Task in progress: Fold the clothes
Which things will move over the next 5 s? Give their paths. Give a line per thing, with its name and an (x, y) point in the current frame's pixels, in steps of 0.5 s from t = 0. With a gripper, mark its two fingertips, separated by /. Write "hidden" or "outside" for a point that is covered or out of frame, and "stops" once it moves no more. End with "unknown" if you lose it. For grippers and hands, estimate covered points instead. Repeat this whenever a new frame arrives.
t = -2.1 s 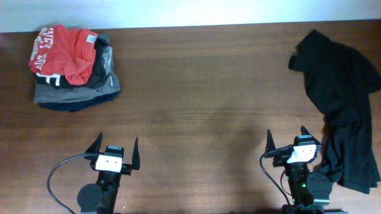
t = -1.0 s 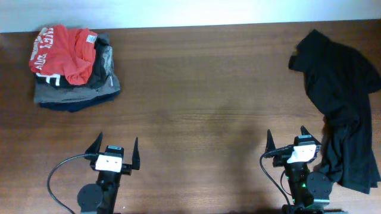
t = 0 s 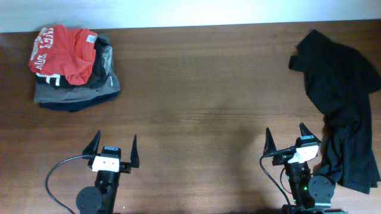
black T-shirt: (343, 106) (343, 106) (343, 106) (343, 106) (343, 106) (326, 101) (298, 94) (267, 88) (232, 88) stops
robot's left gripper: (101, 132)/(134, 136) (97, 112)/(132, 118) (118, 61)/(147, 69) (130, 59)/(155, 68) (138, 61)/(163, 71) (146, 64)/(169, 74) (142, 62)/(166, 72) (119, 47)/(147, 56) (98, 48)/(126, 54) (175, 56)/(197, 75) (230, 90)/(249, 107)
robot's right gripper: (268, 128)/(300, 124) (273, 118)/(306, 114) (279, 76)/(313, 73) (313, 57)/(341, 65) (305, 66)/(326, 74) (307, 70)/(312, 72) (293, 70)/(293, 70) (209, 68)/(209, 68) (188, 76)/(207, 72) (275, 57)/(297, 66) (312, 62)/(336, 74)

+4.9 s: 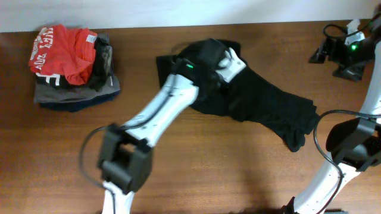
black T-shirt: (232, 88) (232, 88) (232, 88) (222, 87) (208, 86) (195, 85) (187, 85) (185, 84) (185, 84) (187, 68) (190, 71)
robot's left gripper: (225, 82)/(244, 100) (237, 91)/(259, 105) (238, 94)/(246, 99) (227, 95)/(227, 95) (156, 45)/(156, 45) (126, 41)/(126, 41) (112, 40)/(112, 40) (114, 40)/(114, 40) (114, 40)/(114, 40) (98, 30)/(98, 30) (86, 22)/(86, 22)
robot's right gripper: (310, 61)/(333, 74) (313, 62)/(336, 75) (313, 61)/(337, 74) (313, 62)/(336, 75) (300, 66)/(324, 76) (256, 75)/(278, 79) (210, 112)/(226, 106) (193, 139)/(203, 131) (203, 136)/(203, 136) (251, 65)/(251, 65) (309, 53)/(309, 53)

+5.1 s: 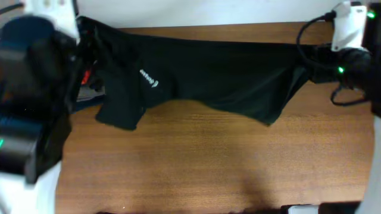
black T-shirt: (190, 73) (195, 73) (207, 34) (208, 16) (208, 43) (208, 70) (213, 89) (213, 87) (212, 75) (205, 57) (198, 37)
robot's left gripper: (82, 23)/(82, 23) (79, 6)/(79, 6) outside outside (128, 47)/(128, 47) (136, 82)/(136, 82) (141, 113)/(141, 113) (133, 102)/(133, 102) (126, 51)/(126, 51) (94, 16)/(94, 16) outside
robot's right gripper: (315, 53)/(315, 53) (327, 31)/(328, 31) outside (301, 21)/(301, 21) (292, 63)/(293, 63) (301, 90)/(301, 90) (288, 145)/(289, 145) (287, 157)/(288, 157) (294, 89)/(294, 89) (317, 1)/(317, 1) outside

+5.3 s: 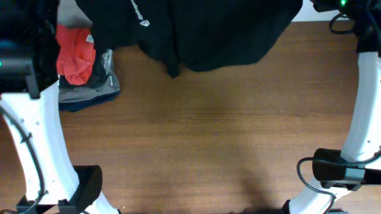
black T-shirt: (193, 25) (182, 39) (192, 29) (193, 7) (188, 61) (193, 73) (197, 83) (200, 93) (201, 97) stops
robot's left gripper: outside outside outside outside (84, 37)/(84, 37) (98, 59)/(98, 59) (102, 84)/(102, 84) (124, 98)/(124, 98) (131, 128)/(131, 128) (123, 127)/(123, 127) (126, 106)/(126, 106)
robot's right gripper: outside outside outside outside (294, 38)/(295, 38) (296, 50)/(296, 50) (294, 96)/(294, 96) (286, 128)/(286, 128) (284, 137)/(284, 137) (286, 154)/(287, 154) (289, 131)/(289, 131)

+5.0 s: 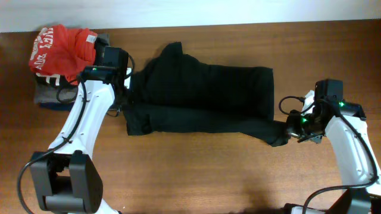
robot's left gripper: (126, 106)/(126, 106) (126, 100)/(126, 100) (130, 102)/(130, 102) (108, 91)/(135, 90) (110, 8)/(143, 14) (143, 33)/(167, 38) (168, 47)/(188, 54) (163, 43)/(177, 48) (172, 46)/(172, 46) (164, 35)/(164, 35) (157, 43)/(157, 43)
robot's right gripper: (289, 131)/(289, 131) (278, 120)/(278, 120) (274, 121)/(275, 121) (270, 104)/(290, 110) (286, 55)/(309, 57) (278, 66)/(300, 67) (279, 68)/(301, 69) (278, 70)/(298, 71) (277, 70)/(297, 71) (278, 64)/(298, 65) (266, 66)/(282, 67)

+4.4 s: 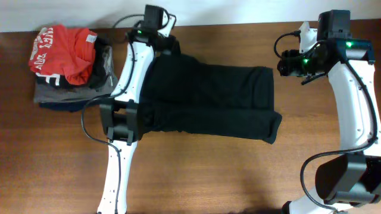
black T-shirt: (199, 97) (198, 97) (198, 97) (197, 97) (198, 98) (200, 99) (201, 103) (198, 109) stops
robot's left gripper: (167, 41)/(167, 41) (159, 41)/(159, 41) (155, 45)/(155, 45) (154, 47)/(154, 47) (145, 47)/(145, 47) (141, 55)/(141, 55) (139, 70)/(139, 70) (139, 86)/(139, 86) (144, 87)/(145, 87) (111, 69)/(141, 76) (95, 57)/(127, 62)
robot's right gripper: (278, 67)/(297, 68) (270, 61)/(288, 62) (260, 67)/(275, 68) (255, 68)/(258, 68) (273, 63)/(273, 63) (279, 78)/(279, 78) (283, 78)/(284, 78) (280, 99)/(280, 99) (275, 111)/(278, 111) (273, 109)/(289, 114) (262, 114)/(263, 114)

